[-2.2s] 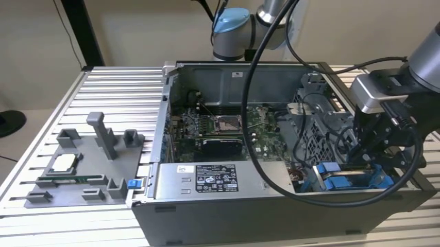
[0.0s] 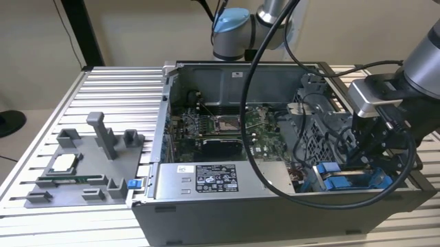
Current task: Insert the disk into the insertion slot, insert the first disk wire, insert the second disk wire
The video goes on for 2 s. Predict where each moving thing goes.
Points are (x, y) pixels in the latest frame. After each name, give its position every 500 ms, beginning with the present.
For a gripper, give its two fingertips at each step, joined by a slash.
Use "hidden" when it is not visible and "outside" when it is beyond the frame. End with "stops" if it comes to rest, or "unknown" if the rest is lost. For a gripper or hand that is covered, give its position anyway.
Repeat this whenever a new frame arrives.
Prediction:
gripper: (355, 161)/(355, 161) (352, 153)/(360, 169) (351, 132)/(377, 175) (356, 123)/(385, 167) (361, 116)/(391, 160)

